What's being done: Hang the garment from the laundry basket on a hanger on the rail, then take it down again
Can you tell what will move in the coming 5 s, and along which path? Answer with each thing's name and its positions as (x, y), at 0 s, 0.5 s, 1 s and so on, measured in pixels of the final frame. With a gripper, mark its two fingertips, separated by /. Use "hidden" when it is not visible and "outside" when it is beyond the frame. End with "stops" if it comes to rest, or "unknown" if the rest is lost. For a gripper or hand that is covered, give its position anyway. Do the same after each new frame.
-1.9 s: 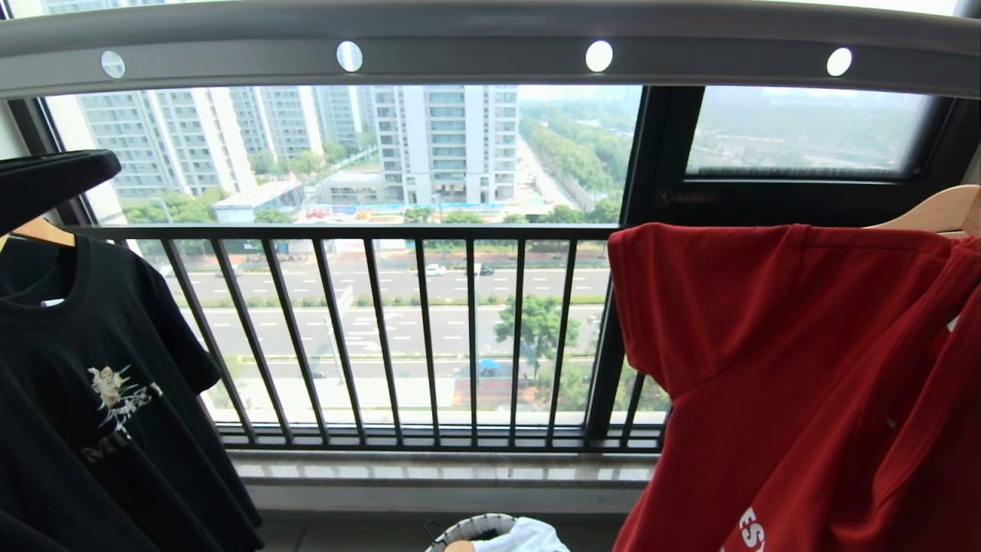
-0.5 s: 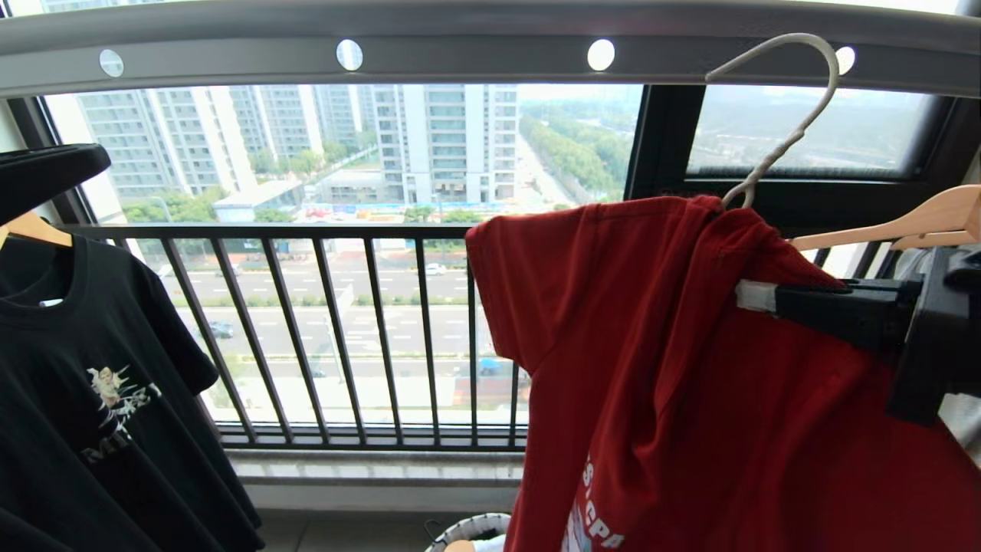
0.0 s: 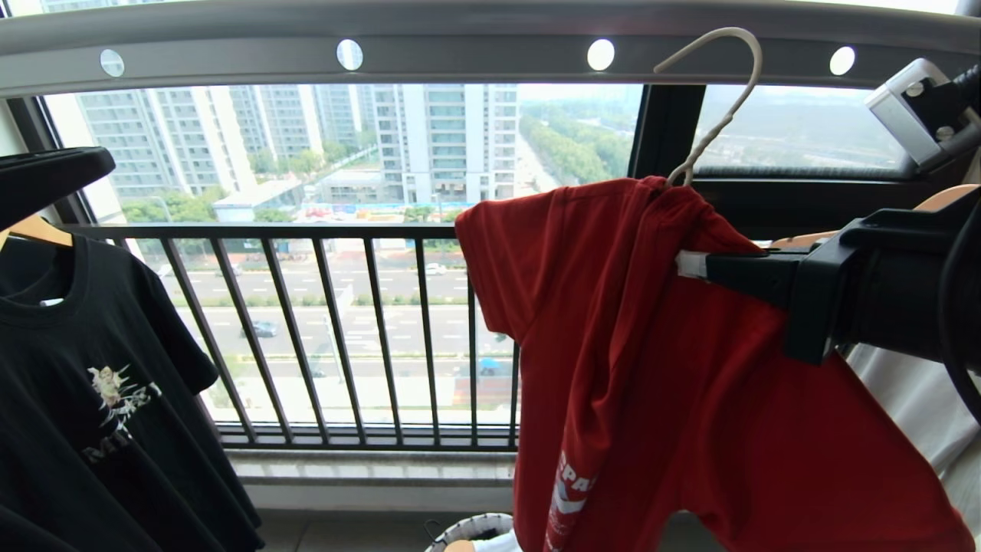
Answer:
red t-shirt: (682, 383) (651, 368) (628, 359) (614, 355) (600, 353) (592, 353) (584, 353) (579, 353) (579, 355) (588, 359) (597, 359)
white wire hanger: (677, 199) (648, 185) (626, 179) (610, 180) (595, 182) (586, 187) (576, 193) (572, 196) (575, 196) (592, 196) (592, 198)
robot's left gripper: (103, 153)/(106, 154) (97, 147)/(99, 148) (95, 146)/(98, 147) (95, 146)/(98, 147) (93, 145)/(96, 146) (88, 142)/(90, 143) (78, 135)/(81, 136) (70, 131)/(72, 132) (62, 128)/(64, 129) (54, 122)/(57, 123) (56, 121)/(58, 122)
robot's right gripper: (686, 257)/(691, 255) (649, 234)/(655, 232) (627, 225)/(632, 224) (614, 219)/(620, 217) (602, 229)/(608, 227) (581, 228)/(587, 226) (564, 244)/(609, 227) (585, 288)/(656, 257) (614, 334)/(694, 296) (644, 373)/(727, 332) (685, 409)/(769, 366)

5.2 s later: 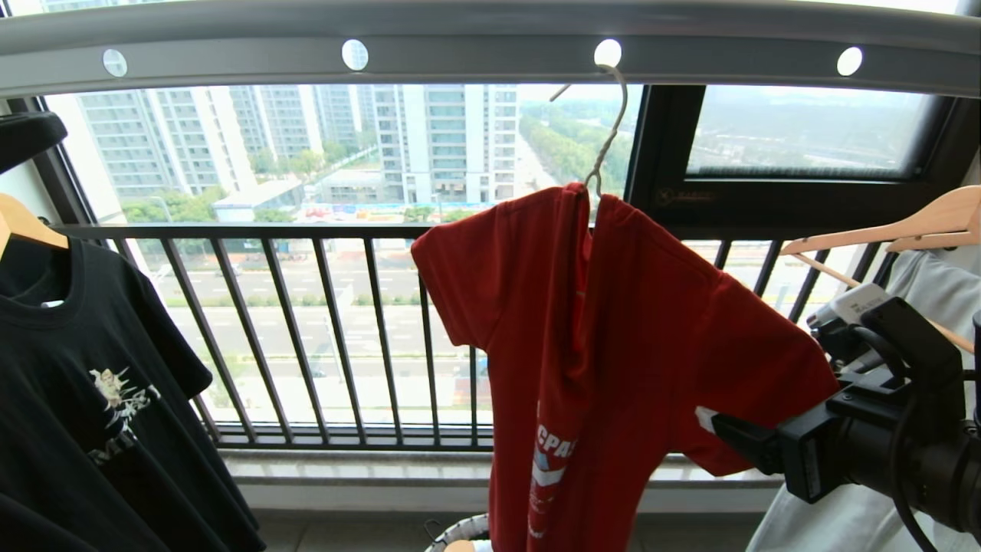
red t-shirt: (601, 359) (603, 361) (613, 362) (614, 370) (622, 377) stops
robot's left gripper: (55, 120)/(57, 120) (54, 120)/(56, 121) (50, 118)/(52, 119) (41, 113)/(44, 114) (37, 113)/(39, 114) (38, 115)/(40, 116) (37, 114)/(39, 115) (39, 115)/(41, 116) (42, 117)/(44, 118) (57, 120)/(59, 121) (75, 127)/(77, 129)
robot's right gripper: (706, 412)/(782, 373) (775, 408)/(777, 407) (785, 430)/(787, 429) (795, 471)/(797, 470) (800, 493)/(802, 492) (801, 512)/(803, 511) (794, 519)/(825, 497) (827, 486)/(879, 445) (873, 384)/(874, 383) (784, 314)/(808, 300) (697, 282)/(758, 239)

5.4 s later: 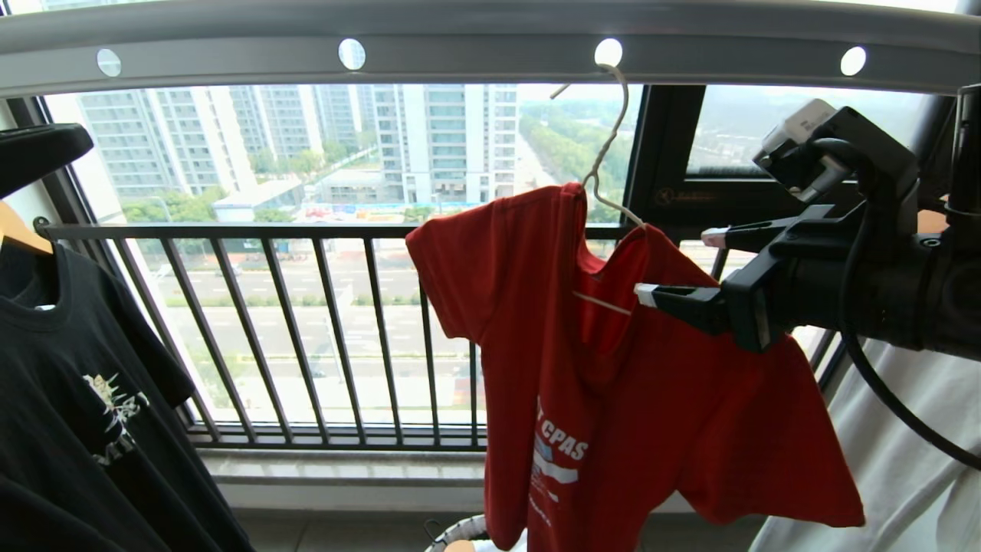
red t-shirt: (628, 376) (615, 371) (598, 374) (613, 379) (642, 383) (648, 384) stops
robot's left gripper: (81, 131)/(84, 132) (82, 131)/(84, 132) (85, 131)/(87, 132) (195, 205)/(196, 207) (350, 269)/(380, 302) (453, 196)/(519, 210) (504, 219)/(580, 238) (527, 229)/(561, 238) (542, 230)/(544, 231) (540, 231)/(570, 238) (539, 224)/(584, 234)
robot's right gripper: (645, 287)/(712, 236) (627, 274)/(659, 248) (634, 272)/(637, 270) (642, 268)/(644, 265) (656, 261)/(659, 259) (657, 259)/(660, 257) stops

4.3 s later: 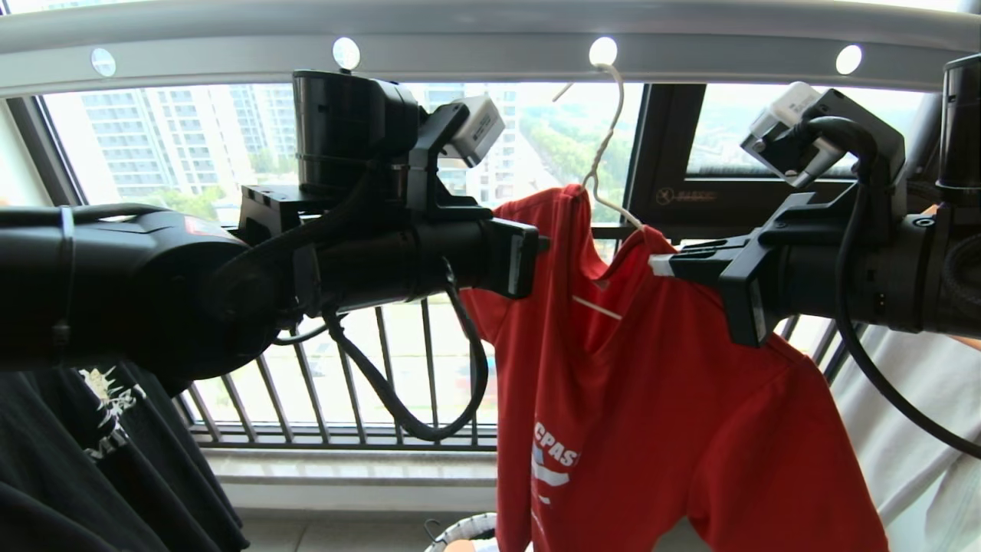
robot's left gripper: (547, 238)/(552, 239) (533, 231)/(585, 244) (559, 225)/(563, 226) (555, 220)/(558, 220) (533, 203)/(535, 203) (514, 214)/(516, 215) (499, 216)/(502, 217) (478, 218)/(518, 223) (456, 220)/(518, 228) (413, 255)/(473, 265) (394, 273)/(427, 282)

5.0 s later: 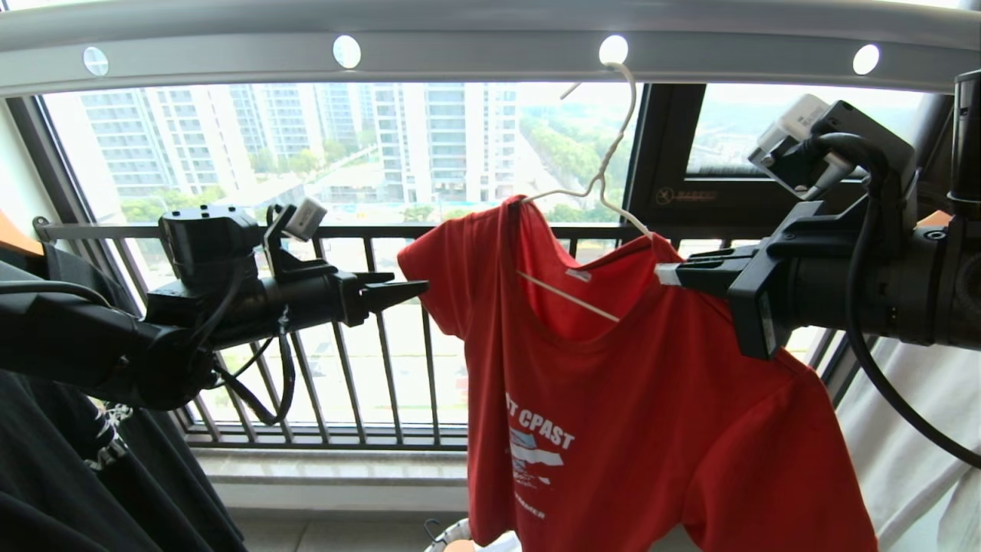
red t-shirt: (638, 391) (630, 389) (622, 386) (613, 382) (603, 377) (598, 376) (592, 374) (583, 372) stops
robot's left gripper: (394, 273)/(427, 282) (393, 272)/(410, 278) (383, 260)/(390, 265) (399, 271)/(405, 274) (412, 273)/(417, 277) (415, 274)/(415, 274) (405, 268)/(405, 268) (373, 274)/(373, 274) (373, 277)/(373, 277) (370, 281)/(376, 278) (360, 305)/(369, 298)
robot's right gripper: (667, 267)/(669, 265) (664, 268)/(667, 266) (658, 270)/(660, 268) (652, 271)/(655, 268) (649, 273)/(651, 271) (647, 275)/(650, 273) (647, 278)/(650, 275) (647, 279)/(649, 276) stops

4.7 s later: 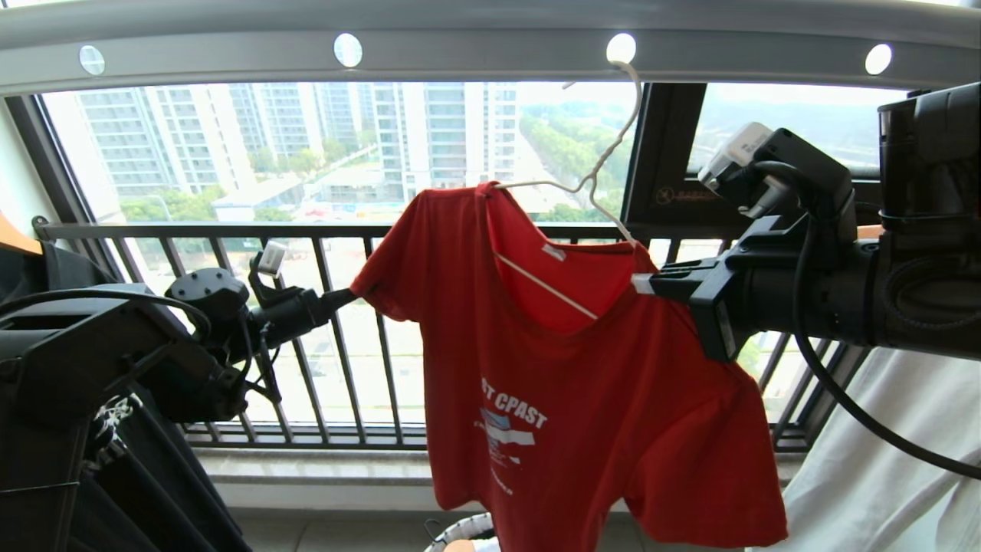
red t-shirt: (579, 370) (577, 367) (575, 365) (571, 362) (564, 358) (577, 367) (620, 388) (685, 410) (641, 400) (590, 381) (602, 383)
white wire hanger: (578, 207) (578, 208) (579, 208) (579, 209) (581, 209) (589, 212) (607, 215) (631, 217) (608, 211) (577, 205) (582, 205)
robot's left gripper: (368, 289)/(376, 284) (345, 325)/(358, 318) (344, 340)/(354, 339) (342, 317)/(343, 317) (324, 301)/(325, 301) (324, 339)/(326, 340) (328, 342)/(330, 343) (337, 350)/(339, 351) stops
robot's right gripper: (643, 282)/(646, 280) (643, 284)/(646, 282) (643, 288)/(646, 285) (646, 299)/(648, 297) (649, 303)/(651, 300) (655, 305)/(657, 303) (692, 305)/(695, 302) (719, 332)/(756, 292) (757, 408)/(812, 343) (760, 456)/(815, 383) (718, 456)/(774, 394)

